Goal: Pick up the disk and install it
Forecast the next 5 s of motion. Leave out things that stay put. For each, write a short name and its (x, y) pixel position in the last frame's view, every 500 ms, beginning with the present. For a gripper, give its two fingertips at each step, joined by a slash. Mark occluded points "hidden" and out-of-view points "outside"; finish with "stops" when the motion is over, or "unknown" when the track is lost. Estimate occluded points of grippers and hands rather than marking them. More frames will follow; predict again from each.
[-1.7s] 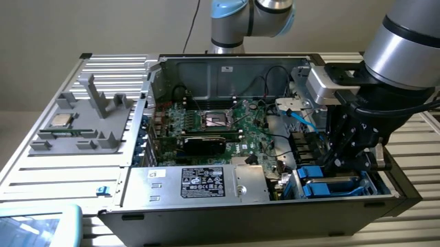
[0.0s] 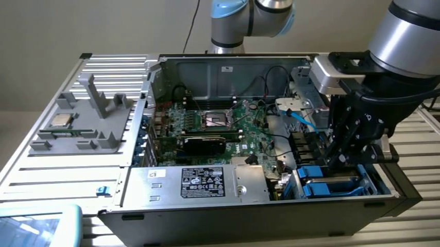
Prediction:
gripper: (334, 155)/(337, 162) (336, 149)/(339, 156) (338, 147)/(342, 154) (338, 147)/(342, 154) (338, 147)/(342, 154) (338, 147)/(342, 153) (340, 150)/(340, 150) stops

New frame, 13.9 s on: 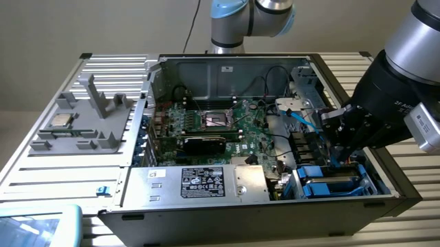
gripper: (339, 154)/(340, 154) (338, 157)/(338, 157) (336, 159)/(336, 159) (335, 161)/(335, 161) (342, 158)/(342, 158) (347, 158)/(347, 158) (344, 160)/(344, 160) (342, 162)/(343, 163) (346, 158)/(346, 158) (349, 155)/(349, 155) (348, 152)/(348, 152)

